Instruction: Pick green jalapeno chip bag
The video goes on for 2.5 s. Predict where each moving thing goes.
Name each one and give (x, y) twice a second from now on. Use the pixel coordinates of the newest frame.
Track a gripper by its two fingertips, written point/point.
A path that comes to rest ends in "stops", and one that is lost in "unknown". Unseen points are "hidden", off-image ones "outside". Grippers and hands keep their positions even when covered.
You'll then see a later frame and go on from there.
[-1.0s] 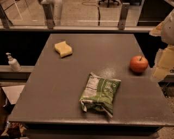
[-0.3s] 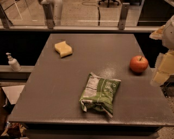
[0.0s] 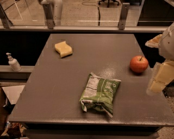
green jalapeno chip bag: (100, 93) (100, 93) (100, 93) (98, 93) (94, 93) (94, 93)
robot gripper: (146, 44)/(150, 94) (129, 60)/(135, 110) (116, 72)/(120, 122) (107, 78)/(109, 123) (101, 83)/(100, 113) (104, 87)/(103, 104)

